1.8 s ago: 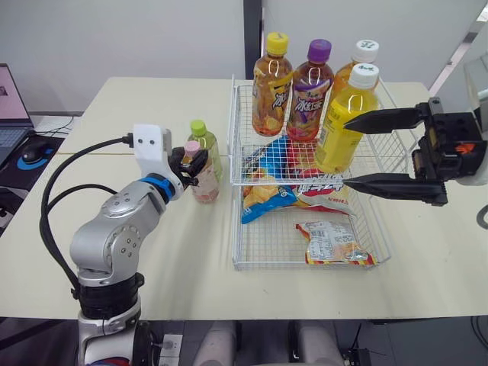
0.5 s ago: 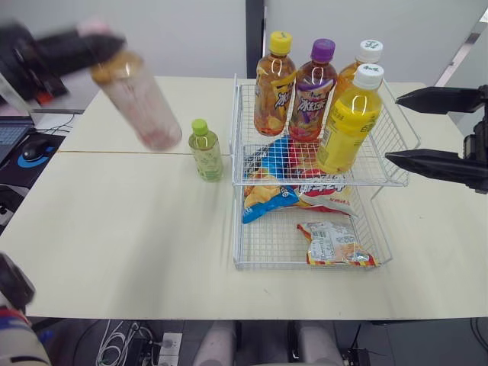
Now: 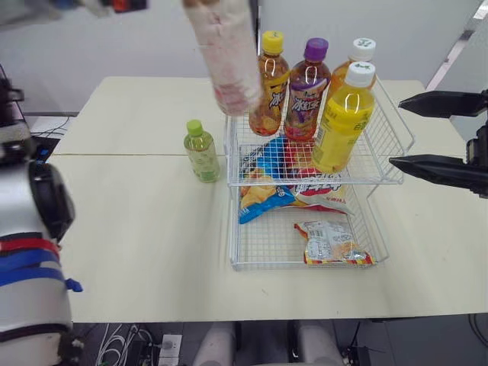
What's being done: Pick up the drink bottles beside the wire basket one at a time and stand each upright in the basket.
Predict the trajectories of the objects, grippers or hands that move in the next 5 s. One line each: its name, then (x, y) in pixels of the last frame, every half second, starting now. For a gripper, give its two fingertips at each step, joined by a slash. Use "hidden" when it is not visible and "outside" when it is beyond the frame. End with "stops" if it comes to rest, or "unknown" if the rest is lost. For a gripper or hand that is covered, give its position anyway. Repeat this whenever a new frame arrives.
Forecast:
pink-capped peach drink bottle: (225, 47) (294, 101) (294, 114) (293, 117) (293, 117) (296, 117) (300, 118) stops
left gripper: outside (307, 37)/(318, 61) (307, 57)/(319, 83) (282, 26)/(296, 60) (190, 30)/(213, 60) (104, 99)/(140, 120) (91, 153)/(131, 165) (122, 148)/(160, 158) (155, 130)/(190, 139) (181, 119)/(214, 125) (192, 122)/(214, 125)
right gripper: (398, 105)/(388, 160) (395, 108)/(384, 162) (395, 108)/(384, 162) (399, 102)/(385, 158) (391, 106)/(378, 161) (373, 113)/(362, 167) (359, 120)/(347, 173) (349, 129)/(338, 182) (347, 133)/(336, 187) (348, 134)/(336, 188) (352, 136)/(339, 190)

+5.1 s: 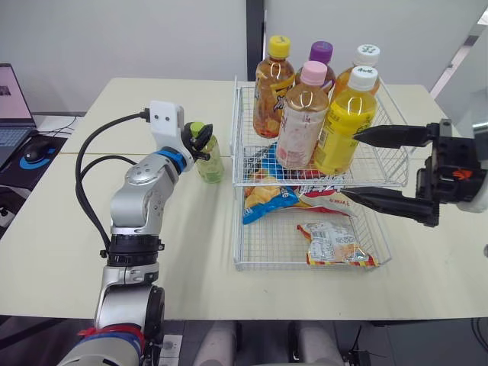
green-capped green tea bottle: (206, 153) (206, 155) (206, 156) (191, 154) (182, 110) (184, 39) (219, 65) (255, 92) (262, 103) (260, 107) (257, 108)
left gripper: (193, 123)/(213, 125) (192, 124)/(212, 126) (192, 125)/(211, 128) (174, 120)/(197, 124) outside outside outside (273, 36)/(288, 54) (274, 43)/(293, 67) (250, 33)/(272, 58) (167, 36)/(193, 58)
right gripper: (352, 136)/(340, 190) (370, 133)/(358, 187) (387, 129)/(376, 184) (390, 127)/(379, 182) (388, 126)/(378, 181) (390, 126)/(380, 180) (392, 128)/(382, 182) (395, 130)/(383, 183) (416, 116)/(401, 167) (433, 100)/(416, 150) (444, 84)/(423, 133)

